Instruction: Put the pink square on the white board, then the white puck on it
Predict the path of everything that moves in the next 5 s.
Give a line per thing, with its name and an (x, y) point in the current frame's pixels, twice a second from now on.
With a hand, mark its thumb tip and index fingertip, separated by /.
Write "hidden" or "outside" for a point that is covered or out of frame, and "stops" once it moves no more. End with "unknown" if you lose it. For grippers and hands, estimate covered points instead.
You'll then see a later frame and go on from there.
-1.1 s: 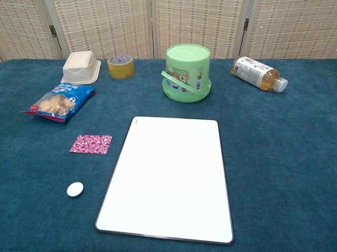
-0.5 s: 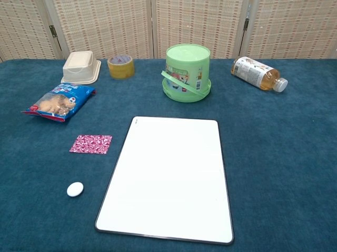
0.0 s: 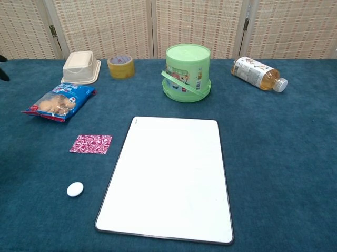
pink patterned card: (91, 144) (91, 144) (91, 144) (91, 144) (92, 144) (93, 144) (96, 143) (125, 143) (152, 160) (160, 169) (160, 169)
silver and black robot hand: (0, 113)/(8, 80) (63, 130)/(87, 101) (78, 146)/(101, 120) (81, 154)/(102, 130) (83, 155)/(101, 135) (85, 154)/(101, 135) (87, 151)/(101, 133) (114, 150)/(130, 131) (140, 164)/(160, 141) (135, 169)/(158, 143) (99, 173)/(119, 153)

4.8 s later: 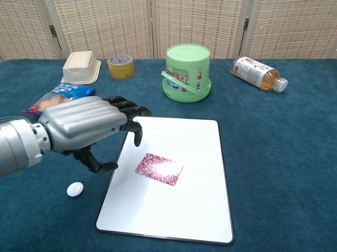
white round puck: (75, 189) (75, 189) (75, 189) (75, 189) (75, 191) (78, 190) (97, 172) (140, 158) (165, 163) (164, 166) (163, 167)
silver and black robot hand: (117, 166)/(137, 145) (72, 183)/(93, 164) (66, 199)/(86, 181) (68, 197)/(83, 183) (68, 197)/(80, 184) (72, 197)/(84, 182) (90, 179)/(102, 165) (134, 165)/(145, 151) (160, 170)/(169, 156) (156, 166)/(173, 144) (97, 119)/(113, 93)

